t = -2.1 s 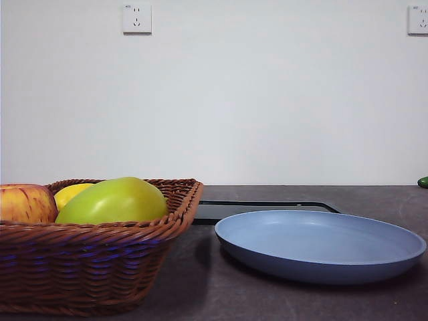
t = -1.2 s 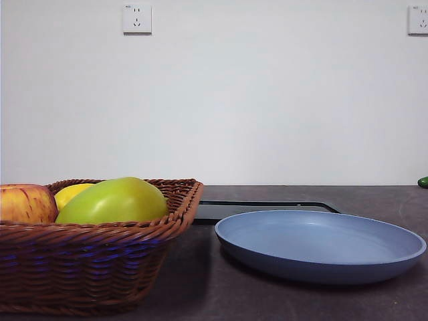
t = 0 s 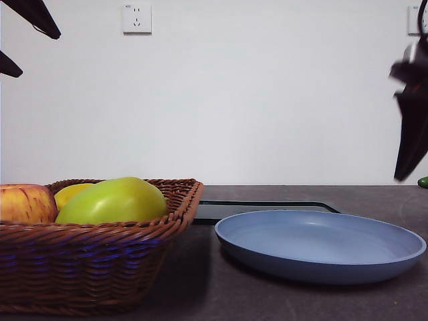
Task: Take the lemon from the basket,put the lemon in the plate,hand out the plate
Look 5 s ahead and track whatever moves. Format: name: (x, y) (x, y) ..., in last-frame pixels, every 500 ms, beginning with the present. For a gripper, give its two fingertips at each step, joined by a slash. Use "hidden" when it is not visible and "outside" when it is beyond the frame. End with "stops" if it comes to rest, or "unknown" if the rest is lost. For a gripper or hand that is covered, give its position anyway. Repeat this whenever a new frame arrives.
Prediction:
yellow lemon: (82, 203) (82, 203) (82, 203) (82, 203) (82, 203) (149, 107) (235, 75) (301, 124) (308, 130) (328, 174) (282, 168)
blue plate: (320, 246) (320, 246) (325, 195) (329, 139) (330, 126) (332, 140) (331, 152) (327, 158) (327, 159) (300, 193) (279, 178)
left gripper: (58, 36)/(20, 74) (58, 37)/(19, 76) (65, 65)/(23, 98) (99, 145)/(56, 158) (104, 190)/(69, 193) (170, 101)/(130, 110) (261, 71)/(210, 80) (334, 127)/(272, 127) (336, 110)/(278, 123) outside outside
right gripper: (399, 179)/(427, 184) (384, 242)/(413, 244) (397, 190)/(408, 193) (406, 133)/(416, 138) (409, 120)/(420, 126) (410, 132)/(420, 138) (410, 144)/(420, 150) (410, 150)/(420, 156) (409, 151)/(419, 158) (375, 187)/(385, 193) (334, 176)/(339, 182)

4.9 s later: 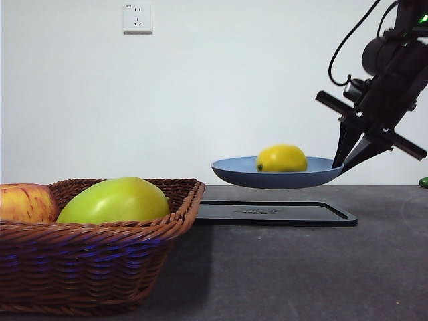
yellow lemon: (282, 161) (285, 194) (290, 194) stops
blue plate: (278, 172) (283, 203) stops
right gripper: (334, 169)/(338, 175) (336, 201)/(340, 208) (332, 193)/(360, 207) (391, 85)/(417, 94) outside (395, 36)/(427, 57) (400, 33)/(427, 54) stops

